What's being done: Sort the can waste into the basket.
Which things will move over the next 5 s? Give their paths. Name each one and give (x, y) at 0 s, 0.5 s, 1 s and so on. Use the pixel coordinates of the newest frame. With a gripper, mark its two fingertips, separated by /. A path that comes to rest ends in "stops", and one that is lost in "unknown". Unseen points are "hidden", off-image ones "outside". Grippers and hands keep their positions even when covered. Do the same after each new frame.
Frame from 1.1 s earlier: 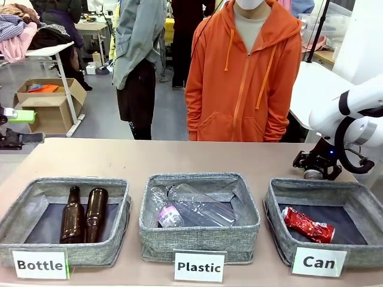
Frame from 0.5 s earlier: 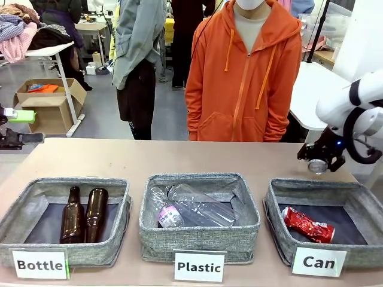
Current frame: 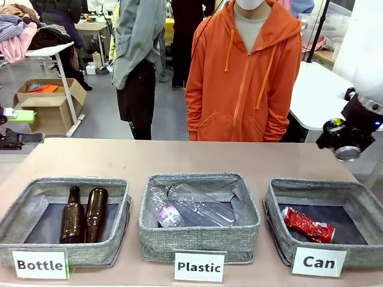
black and lime drink can: (342, 139) (340, 172) (347, 182) (346, 193) (340, 205) (334, 217) (332, 221) stops
robot's right gripper: (331, 158)/(331, 158) (342, 194)/(342, 194) (350, 199)/(354, 208) (351, 196)/(359, 211) (350, 192)/(360, 213) (336, 179)/(339, 182) (334, 141)/(349, 117) (289, 126)/(298, 97) (295, 125)/(305, 95) stops

